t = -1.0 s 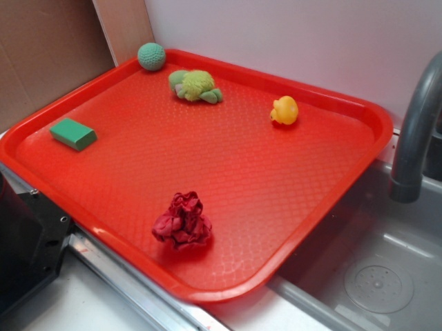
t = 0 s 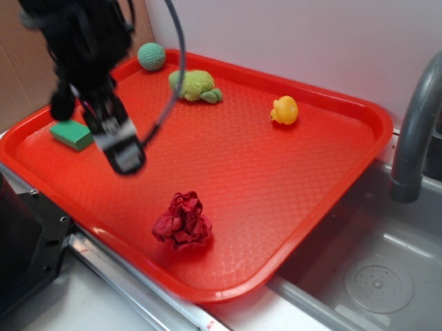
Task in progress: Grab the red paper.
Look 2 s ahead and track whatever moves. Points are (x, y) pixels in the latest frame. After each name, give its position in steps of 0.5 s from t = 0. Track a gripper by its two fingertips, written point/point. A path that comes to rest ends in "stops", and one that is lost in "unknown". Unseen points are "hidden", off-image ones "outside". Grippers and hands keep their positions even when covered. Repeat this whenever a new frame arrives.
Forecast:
crumpled red paper: (182, 222) (181, 222) (194, 230) (199, 211) (177, 161)
robot's right gripper: (112, 114)/(133, 150) (165, 189)/(174, 233) (189, 217)/(201, 267) (205, 211)/(218, 246) (133, 120)/(157, 136)

